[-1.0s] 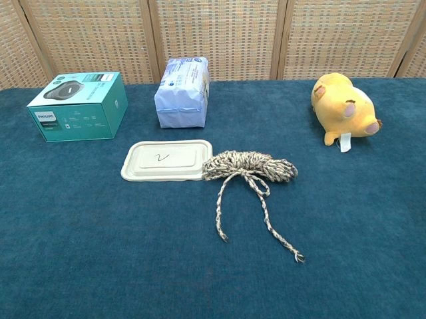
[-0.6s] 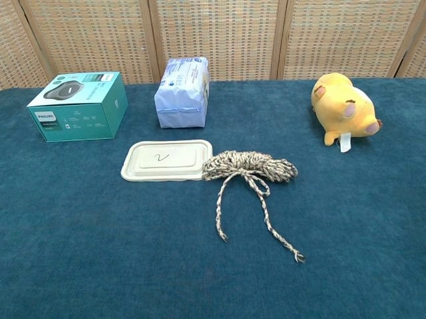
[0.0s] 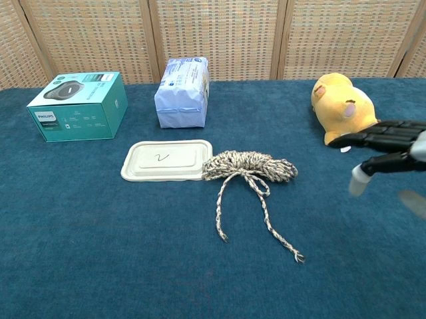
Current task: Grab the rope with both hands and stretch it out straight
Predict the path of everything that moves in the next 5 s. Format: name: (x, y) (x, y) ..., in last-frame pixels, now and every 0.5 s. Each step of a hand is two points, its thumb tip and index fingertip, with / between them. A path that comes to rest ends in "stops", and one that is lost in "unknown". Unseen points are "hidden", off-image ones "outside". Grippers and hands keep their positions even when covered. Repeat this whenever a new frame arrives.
right robot hand: (401, 194)/(355, 192) (313, 251)/(284, 255) (313, 255)/(289, 258) (333, 228)/(311, 231) (336, 231)/(309, 209) (319, 225)/(302, 210) (313, 227)/(302, 217) (312, 227)/(305, 219) (312, 218)/(308, 214) (318, 198)/(314, 194) (323, 183)/(318, 179)

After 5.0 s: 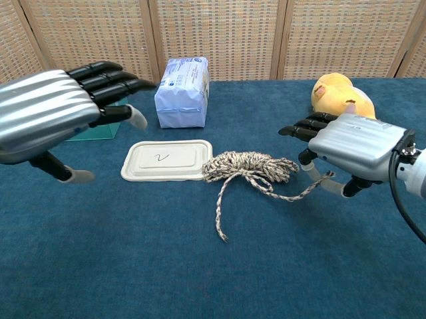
braided rope bundle: (250, 169) (250, 169) (250, 169) (250, 169) (250, 169) (250, 169) (250, 169) (251, 169) (236, 173) (213, 179) (201, 176)
beige rectangular lid: (167, 160) (167, 160) (167, 160) (167, 160) (167, 160) (167, 160) (167, 160) (167, 160) (165, 159) (155, 156) (147, 154)
left robot hand: (91, 176)/(144, 126) (169, 198)/(200, 175) (197, 218)/(219, 208) (210, 231)/(227, 224) (211, 235)/(226, 229) (216, 238)/(228, 234) (218, 238)/(224, 235) (204, 225)/(210, 222) (109, 172)/(114, 167) (31, 152)/(39, 142) (17, 159)/(33, 141)
right robot hand: (323, 183)/(318, 179) (323, 181)/(318, 178) (322, 180)/(318, 177) (324, 181)/(320, 178) (325, 182)/(321, 179) (326, 182)/(322, 179) (327, 183)/(324, 181) (330, 180)/(326, 177) (364, 156)/(360, 152) (405, 146)/(395, 136) (415, 155)/(395, 135)

